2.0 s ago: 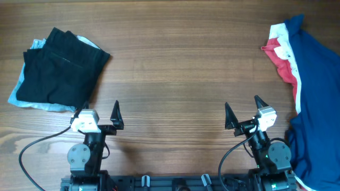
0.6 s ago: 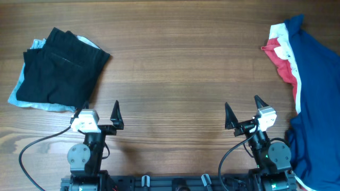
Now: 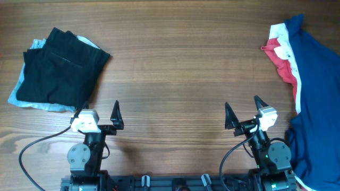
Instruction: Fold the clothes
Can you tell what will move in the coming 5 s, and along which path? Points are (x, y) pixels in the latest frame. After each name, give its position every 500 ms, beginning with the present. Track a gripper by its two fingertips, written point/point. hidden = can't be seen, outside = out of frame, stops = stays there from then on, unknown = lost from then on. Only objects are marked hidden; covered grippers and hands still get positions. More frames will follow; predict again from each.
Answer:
blue polo shirt: (318, 103) (318, 103) (318, 103) (318, 103) (318, 103) (317, 102) (314, 99) (312, 95) (311, 94) (302, 92) (257, 95)
robot's left gripper: (87, 102)/(116, 101) (88, 105)/(115, 103) (93, 100)/(119, 96) stops
robot's right gripper: (227, 104)/(254, 97) (235, 101)/(263, 100) (249, 95)/(276, 104) (287, 112)/(304, 130) (296, 123)/(298, 126) (306, 108)/(306, 108) (233, 91)/(234, 91) (262, 101)/(280, 109) (271, 107)/(271, 107) (277, 78)/(278, 78) (185, 80)/(186, 80)

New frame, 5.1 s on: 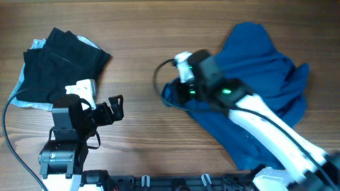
blue polo shirt: (247, 95) (231, 97) (227, 97) (227, 96) (220, 93) (181, 80) (176, 81) stops
red shirt with white logo: hidden (277, 157) (280, 159) (280, 159) (276, 157) (258, 149) (258, 149) (258, 149) (259, 150) (259, 151) (283, 139)
white garment: hidden (261, 151) (261, 151) (261, 151) (253, 146) (226, 135) (226, 135) (226, 135) (227, 137) (228, 139) (255, 121)
robot's left gripper: (94, 101)/(121, 97) (95, 101)/(122, 97) (131, 104)/(154, 101) (178, 108)/(193, 103) (143, 94)/(143, 94) (116, 108)/(136, 94) (156, 133)/(177, 132) (161, 125)/(183, 124) (162, 123)/(184, 122) (164, 115)/(177, 115) (165, 117)/(168, 117)
robot's right gripper: (169, 87)/(170, 87) (154, 78)/(178, 72) (255, 76)/(286, 87) (259, 80)/(290, 92) (259, 81)/(289, 93) (250, 95)/(279, 104) (222, 125)/(246, 133) (212, 131)/(235, 139) (210, 136)/(230, 142) (223, 139)/(224, 140) (259, 108)/(260, 108)

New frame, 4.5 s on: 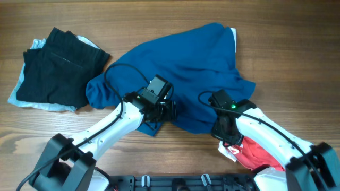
red shirt with white logo: (259, 151) (283, 139) (307, 127) (310, 125) (310, 125) (312, 117) (315, 101) (322, 95) (329, 90) (329, 98) hidden
white garment: (228, 139) (255, 121) (281, 103) (285, 100) (285, 100) (287, 94) (291, 81) (299, 81) (308, 84) (309, 90) (313, 92)
robot's left gripper: (164, 115)/(177, 115) (165, 117)/(168, 117) (164, 119)/(168, 119) (163, 119)/(172, 119) (163, 119)/(174, 119) (163, 119)/(174, 119) stops
robot's right gripper: (223, 139)/(224, 140) (259, 108)/(260, 108) outside (307, 73)/(321, 89) (279, 85)/(298, 99) (299, 75)/(300, 75) (339, 37)/outside (278, 68)/(279, 68) (318, 100)/(320, 102) (298, 55)/(302, 58) (295, 81)/(304, 89)

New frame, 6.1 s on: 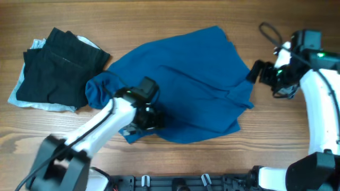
blue polo shirt: (176, 87) (176, 87) (176, 87) (176, 87) (176, 87) (176, 87) (176, 87) (177, 87) (180, 87) (191, 89) (190, 88)
robot's left gripper: (137, 132)/(162, 128) (143, 133)/(160, 129) (143, 137)/(161, 132) (143, 137)/(161, 132) (143, 137)/(162, 132) (143, 137)/(162, 132) (143, 137)/(162, 132) (143, 137)/(163, 132) (147, 133)/(156, 131) (132, 106)/(132, 106) (125, 117)/(150, 111)
robot's right gripper: (246, 80)/(270, 91) (239, 95)/(258, 104) (247, 102)/(248, 102) (236, 98)/(247, 102) (233, 101)/(249, 102) (230, 96)/(246, 95) (228, 103)/(236, 102) (232, 101)/(237, 101) (279, 91)/(279, 91) (298, 102)/(298, 102) (297, 101)/(297, 101)

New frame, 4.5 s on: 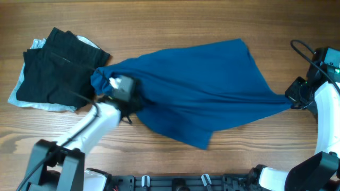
blue polo shirt: (191, 89) (190, 88) (190, 88) (190, 88) (190, 88) (193, 86) (201, 94) (206, 106) (205, 94) (202, 68) (200, 50)
robot's left gripper: (132, 106)/(132, 106) (125, 117)/(150, 111) (143, 117)/(161, 111) (148, 115)/(159, 110) (154, 112)/(156, 112) (145, 119)/(145, 119) (92, 80)/(92, 80) (70, 68)/(70, 68) (126, 18)/(126, 18) outside (132, 85)/(132, 85)
robot's right gripper: (298, 102)/(298, 102) (297, 101)/(297, 101) (296, 100)/(297, 101) (296, 100)/(296, 100) (296, 100)/(296, 100) (287, 97)/(287, 97) (333, 78)/(333, 78) outside (295, 33)/(295, 33) outside (297, 63)/(298, 63)

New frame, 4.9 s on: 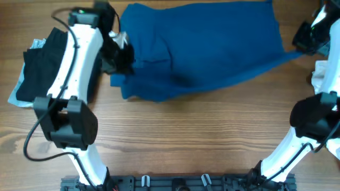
blue polo shirt: (199, 48) (200, 62) (199, 74) (198, 78) (198, 72) stops
robot's left gripper: (133, 73)/(133, 73) (131, 118)/(131, 118) (123, 124)/(123, 124) (116, 119)/(117, 119) (124, 86)/(124, 86) (123, 80)/(125, 79) (121, 86)/(127, 83) (128, 95)/(136, 92) (139, 94)/(146, 91) (138, 96)/(146, 93) (147, 96)/(158, 94)
robot's right gripper: (299, 51)/(299, 51) (293, 94)/(293, 94) (304, 112)/(304, 112) (305, 111)/(305, 111) (297, 76)/(297, 76) (286, 81)/(286, 81) (274, 78)/(278, 81) (277, 70)/(287, 78) (279, 90)/(279, 90) (271, 71)/(275, 75) (275, 97)/(279, 101)

